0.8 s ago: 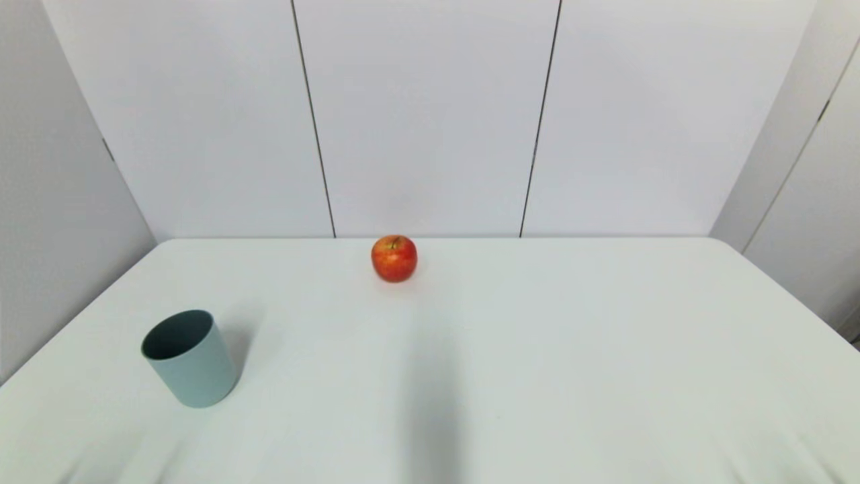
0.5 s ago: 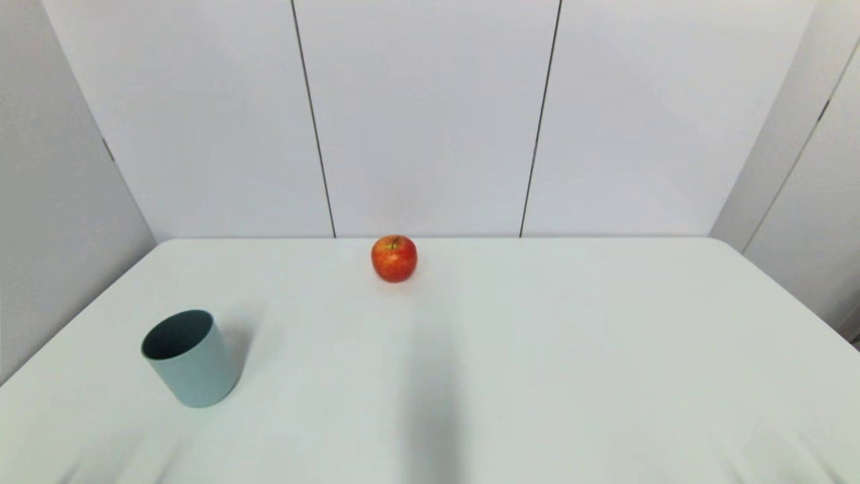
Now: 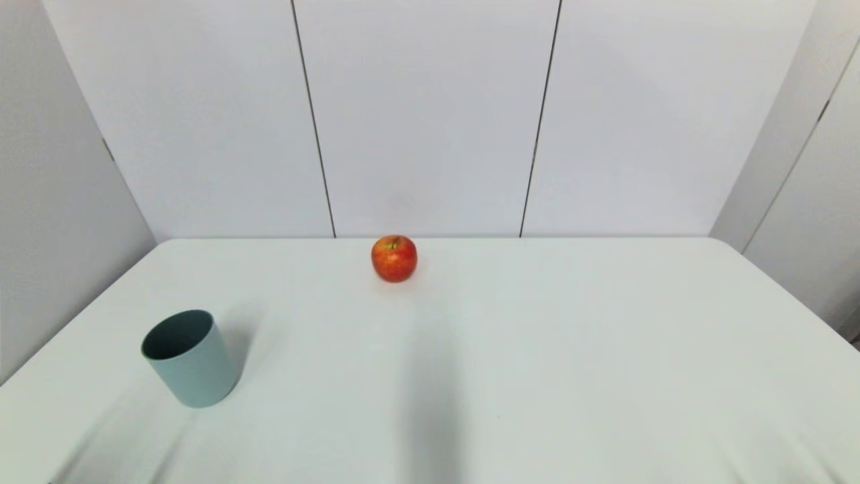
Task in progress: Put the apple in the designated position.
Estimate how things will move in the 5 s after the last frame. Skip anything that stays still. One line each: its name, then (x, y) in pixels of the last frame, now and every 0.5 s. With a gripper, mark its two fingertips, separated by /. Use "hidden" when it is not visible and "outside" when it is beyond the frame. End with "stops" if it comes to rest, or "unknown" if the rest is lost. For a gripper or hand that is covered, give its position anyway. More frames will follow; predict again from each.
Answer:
red apple: (394, 258) (394, 258) (394, 258) (394, 258) (393, 257) (388, 260) (384, 262) (381, 255) (375, 238) (329, 213) (254, 237)
robot's left gripper: outside (35, 202)/(139, 255) (312, 154)/(358, 195) (385, 227)/(420, 255) (381, 237)/(415, 264) (373, 236)/(406, 260) (372, 238)/(405, 263) (371, 252)/(399, 273) (371, 247)/(396, 265) (324, 196)/(351, 216) (240, 225)/(268, 246)

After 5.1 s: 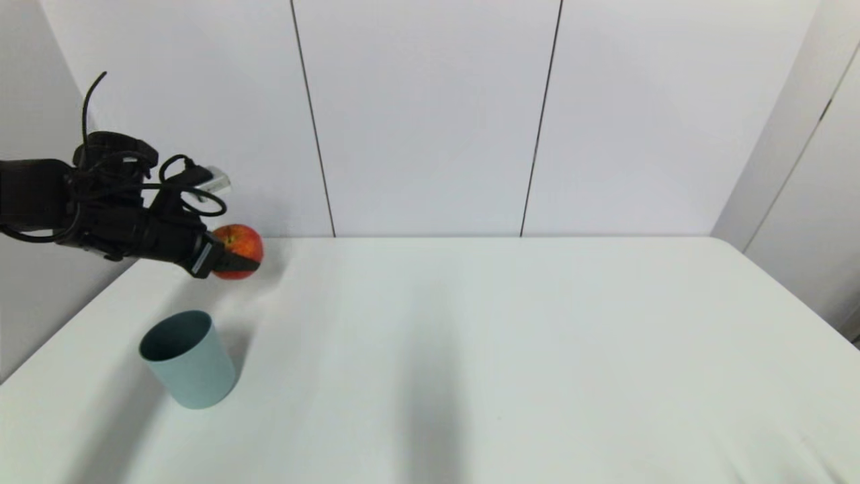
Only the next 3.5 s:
red apple: (236, 251) (233, 278) (239, 282) (237, 290) stops
robot's left gripper: (224, 243)/(252, 265) (224, 272)/(247, 295) (229, 277)/(252, 299) (228, 276)/(255, 302) (223, 262)/(253, 290) (192, 205)/(238, 230) (64, 167)/(154, 198) outside/(75, 423)

